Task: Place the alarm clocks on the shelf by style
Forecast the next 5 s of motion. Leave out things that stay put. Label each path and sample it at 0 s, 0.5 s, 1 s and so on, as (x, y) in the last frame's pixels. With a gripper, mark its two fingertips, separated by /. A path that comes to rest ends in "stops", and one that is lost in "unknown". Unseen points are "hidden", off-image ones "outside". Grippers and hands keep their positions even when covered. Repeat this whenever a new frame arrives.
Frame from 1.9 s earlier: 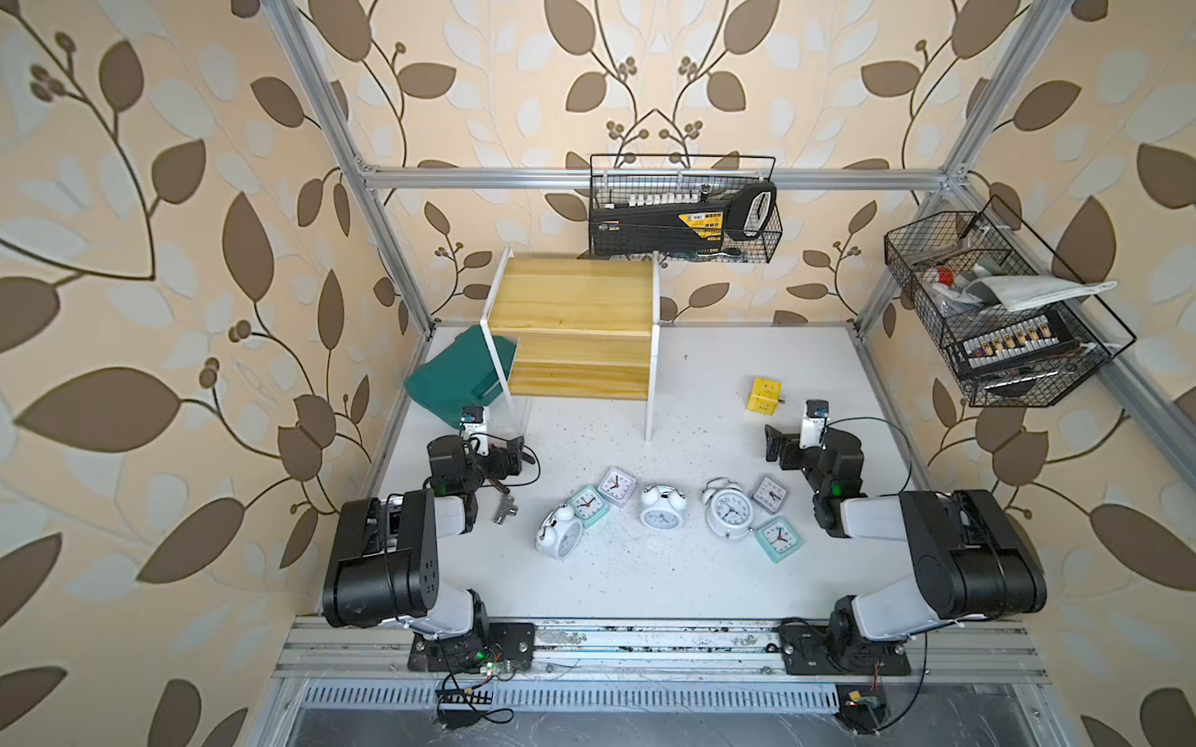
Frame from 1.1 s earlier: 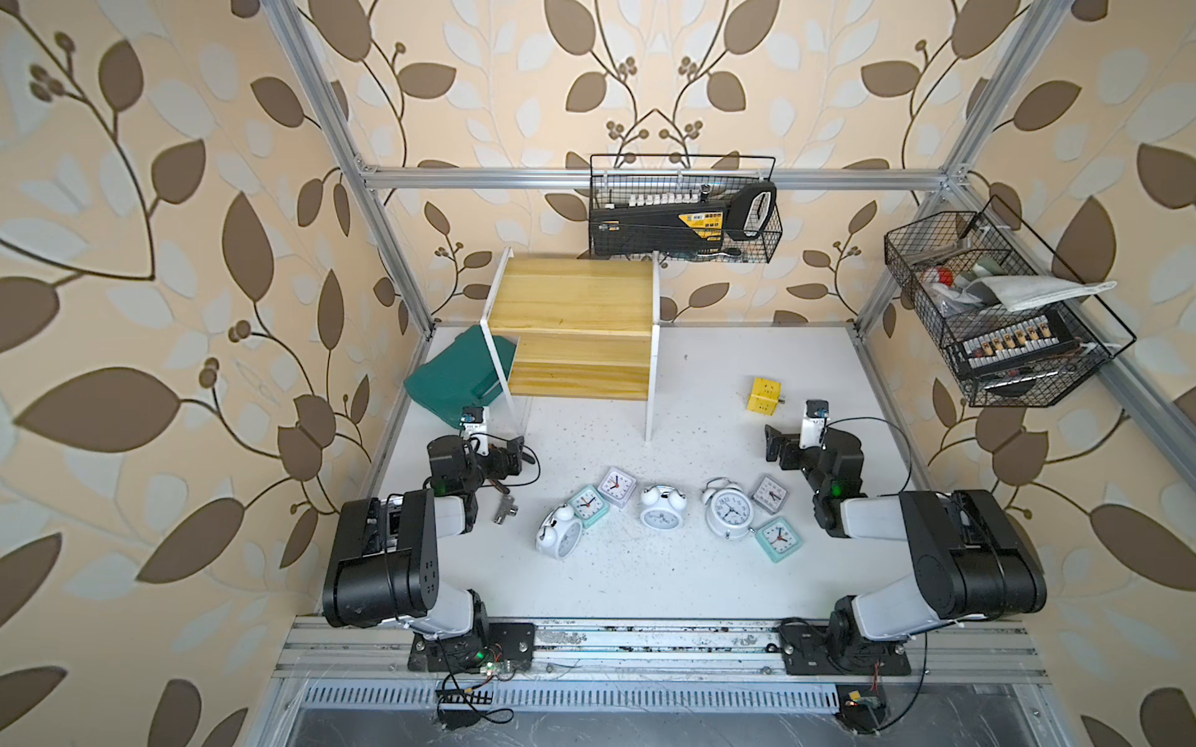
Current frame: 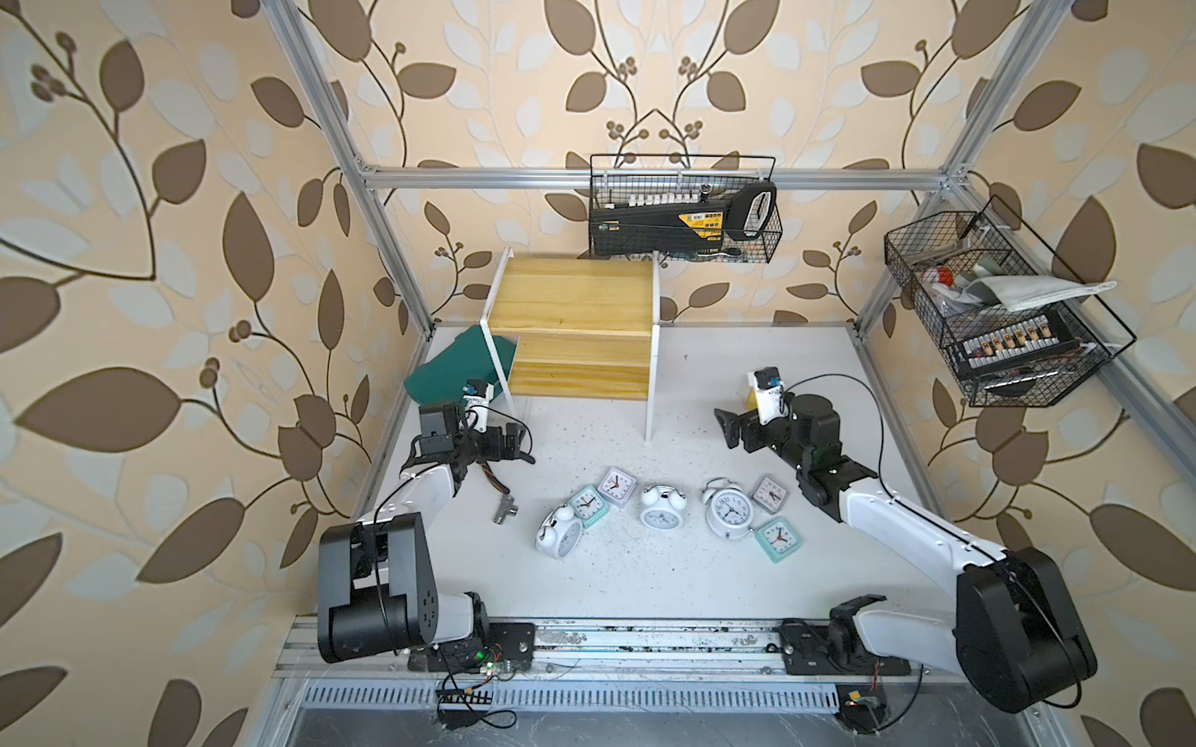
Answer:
white twin-bell alarm clock: (559, 532) (559, 532) (559, 532) (559, 532) (559, 532) (559, 532) (559, 532) (559, 532) (561, 523) (567, 499) (573, 475)
robot's left gripper: (481, 425)/(522, 429) (496, 436)/(533, 441) (501, 447)/(537, 451) (504, 453)/(539, 458) (507, 458)/(541, 467) (517, 466)/(549, 484) (535, 488)/(564, 517) (543, 505)/(570, 540) (549, 517)/(568, 543) (550, 520)/(564, 538) (563, 479)/(577, 496)
robot's right gripper: (716, 412)/(757, 395) (660, 431)/(697, 412) (647, 395)/(687, 384) (651, 384)/(695, 379) (665, 379)/(712, 380) (672, 379)/(720, 383) (671, 382)/(718, 381) (677, 392)/(724, 390) (675, 394)/(721, 391) (663, 410)/(707, 402) (628, 450)/(670, 429)

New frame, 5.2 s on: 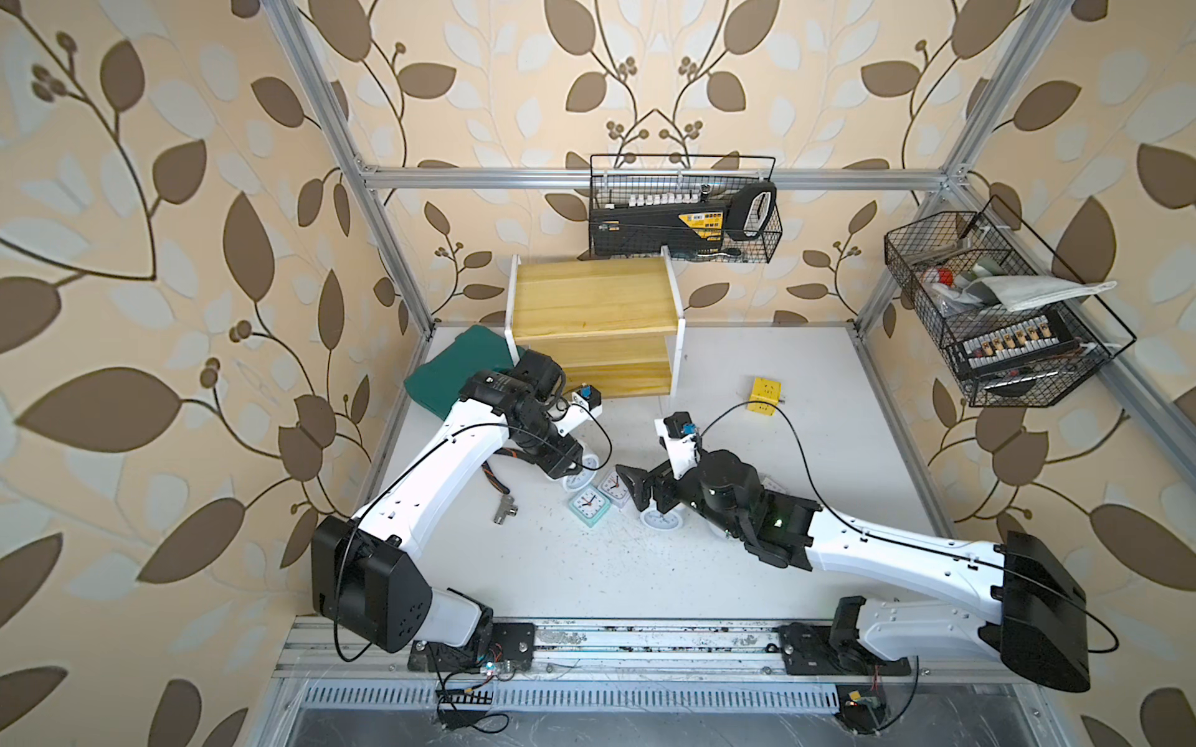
white twin-bell alarm clock: (576, 465) (576, 471) (576, 477) (575, 481) (574, 484) (574, 484) (577, 449) (579, 411) (568, 393) (557, 375) (558, 368)
robot's left gripper: (563, 454)/(578, 470) (571, 457)/(586, 471) (570, 462)/(585, 475) (568, 466)/(584, 479) (568, 467)/(584, 480) (567, 464)/(587, 480) (527, 423)/(556, 439) (496, 417)/(529, 422) (480, 419)/(513, 417) stops
robot's right gripper: (618, 468)/(659, 442) (579, 499)/(617, 462) (571, 503)/(605, 465) (566, 498)/(596, 462) (562, 497)/(592, 458) (562, 495)/(590, 459) (570, 464)/(604, 438) (557, 413)/(599, 399) (549, 384)/(591, 376) (539, 373)/(580, 367) (544, 361)/(584, 357)

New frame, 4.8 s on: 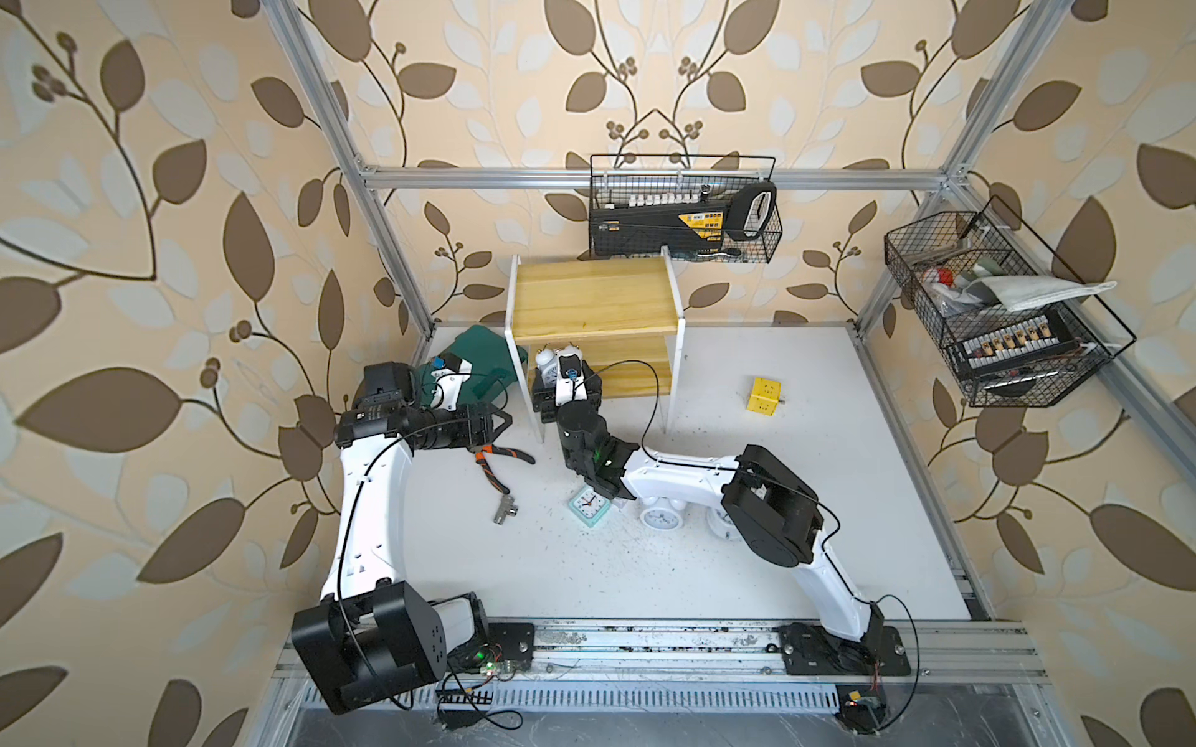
robot's left gripper: (477, 424)/(509, 420) (476, 423)/(508, 419) (476, 423)/(508, 419) (477, 423)/(509, 418) (481, 421)/(512, 418) (524, 431)/(549, 441) (579, 448)/(596, 476) (619, 465)/(631, 499) (643, 485)/(650, 520) (655, 494)/(659, 521) (651, 493)/(655, 514)
robot's right gripper: (541, 367)/(581, 362) (540, 357)/(580, 355) (537, 357)/(579, 354) (533, 365)/(582, 359) (541, 385)/(591, 370) (568, 414)/(615, 394) (625, 439)/(673, 420) (684, 446)/(733, 433) (707, 446)/(756, 438) (704, 450)/(753, 443) (696, 451)/(744, 444)

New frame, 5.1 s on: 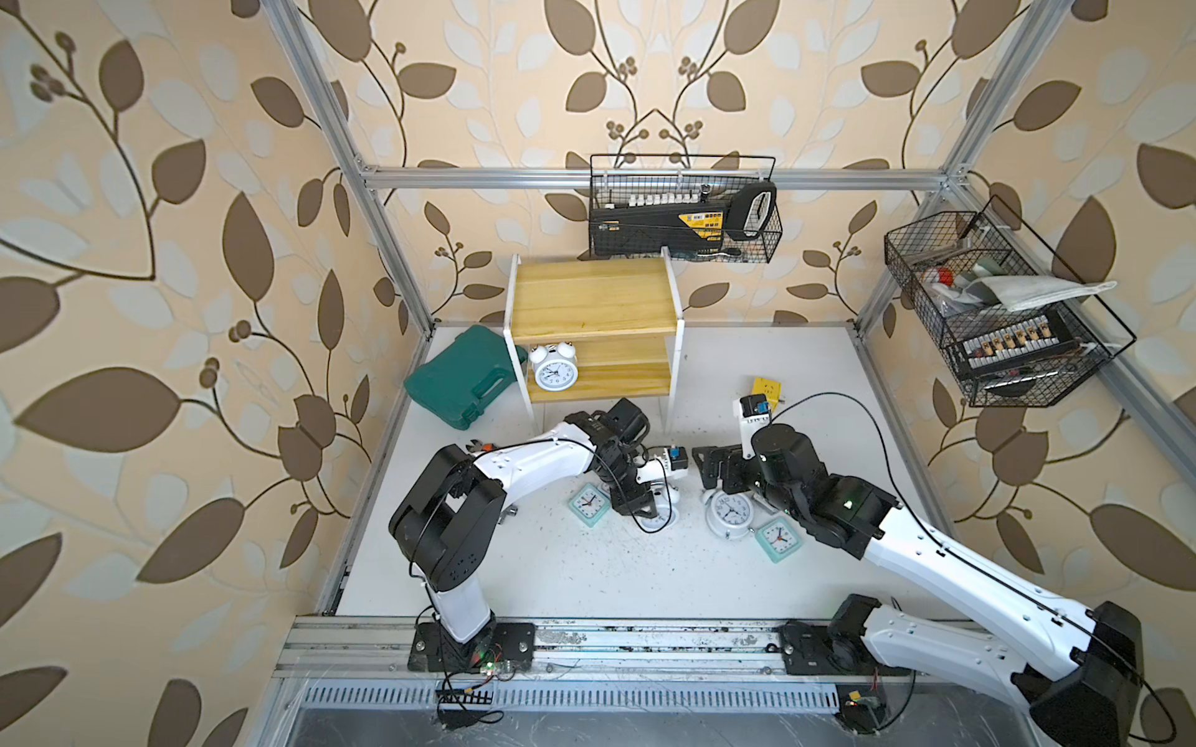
white twin-bell alarm clock: (656, 499) (633, 461) (630, 457) (627, 453) (624, 450) (624, 450) (624, 449) (628, 429) (624, 387) (625, 375) (622, 368)
robot's left gripper: (648, 492)/(652, 512) (621, 450)/(631, 465) (610, 447)/(624, 458) (606, 444)/(620, 455) (609, 446)/(623, 456) (609, 445)/(623, 456) (601, 441)/(623, 459) (568, 428)/(592, 447) (547, 451)/(572, 465) stops
robot's right gripper: (695, 452)/(742, 444) (664, 467)/(702, 450) (623, 486)/(658, 458) (608, 478)/(644, 454) (607, 468)/(645, 446) (607, 464)/(641, 445) (607, 464)/(640, 445) (613, 441)/(648, 426) (607, 392)/(646, 385) (603, 377)/(643, 374) (601, 369)/(640, 367)

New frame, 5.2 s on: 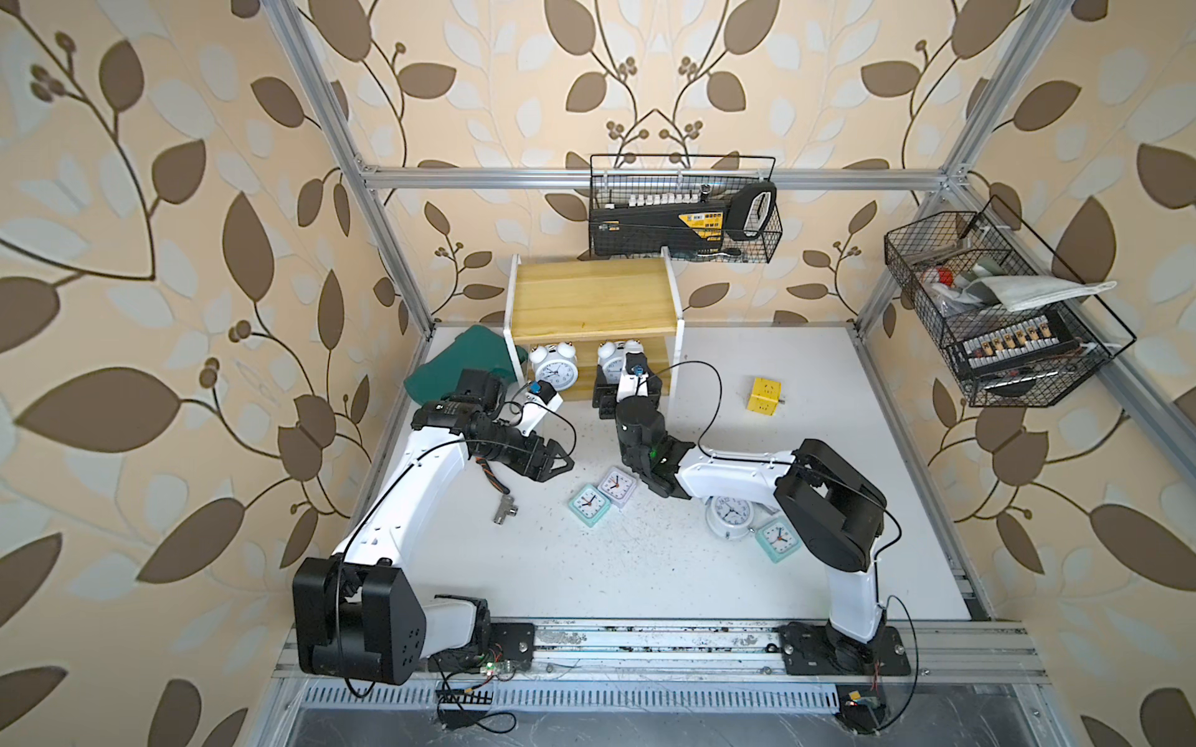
teal square alarm clock: (589, 504) (589, 504) (589, 504) (589, 504) hidden hidden hidden hidden (601, 492) (612, 487) (615, 486)
robot's left gripper: (545, 451)/(571, 465) (545, 451)/(571, 466) (545, 452)/(571, 466) (545, 452)/(572, 467) (565, 485)/(591, 510) (571, 497)/(595, 528) (575, 500)/(596, 531) (577, 501)/(593, 525) (582, 480)/(594, 509) (597, 475)/(602, 508) (598, 471)/(601, 505)
robot's right gripper: (602, 366)/(641, 366) (600, 363)/(639, 363) (595, 364)/(639, 363) (601, 375)/(651, 370) (616, 408)/(664, 399) (639, 424)/(687, 417) (641, 428)/(689, 423) (651, 430)/(698, 426) (660, 447)/(701, 447) (638, 454)/(665, 460) (616, 472)/(635, 480)

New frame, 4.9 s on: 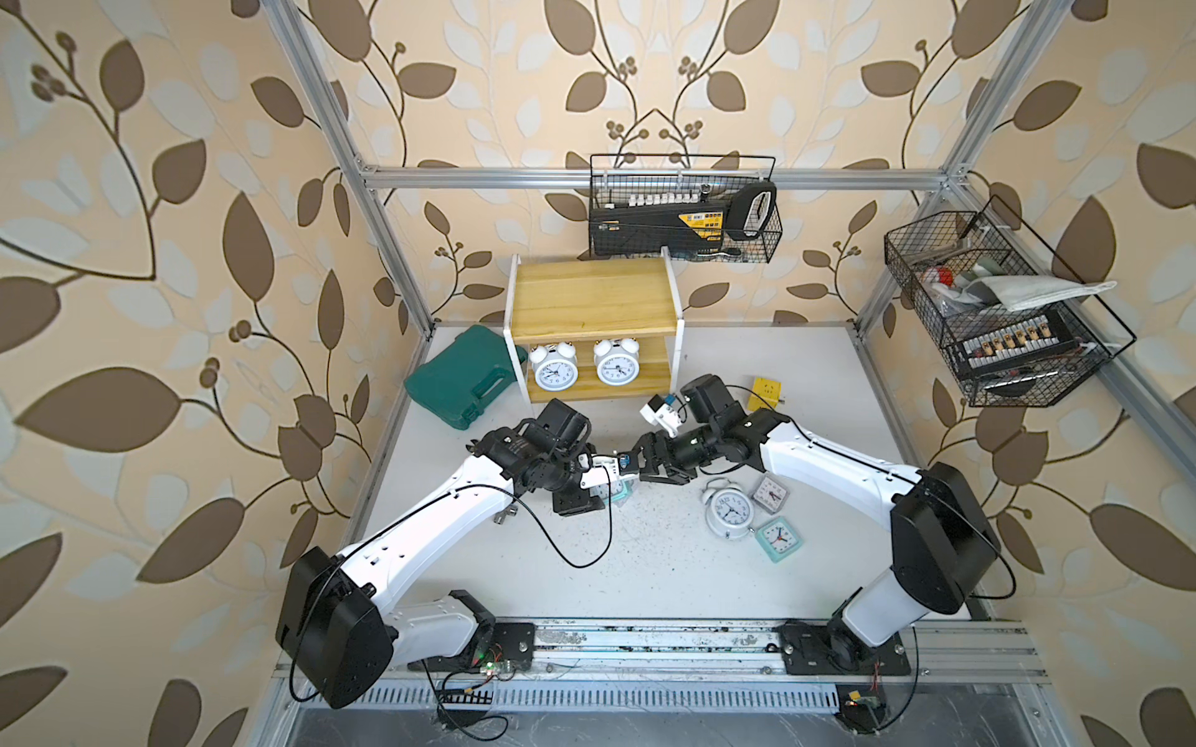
teal square alarm clock: (615, 486) (615, 486) (617, 489) (620, 478) (632, 428) (618, 353) (576, 311) (542, 304) stops
robot's left gripper: (598, 471)/(601, 505) (598, 472)/(601, 506) (598, 476)/(600, 509) (592, 462)/(600, 505) (589, 452)/(604, 489) (580, 448)/(596, 478) (574, 462)/(590, 488) stops
robot's right gripper: (620, 470)/(640, 478) (614, 475)/(627, 480) (614, 477)/(622, 479) (628, 469)/(636, 469) (642, 419)/(649, 413) (636, 350)/(641, 340) (588, 309)/(593, 299) (547, 310)/(553, 299) (544, 305)/(551, 295) (543, 300)/(550, 290) (546, 310)/(559, 294)

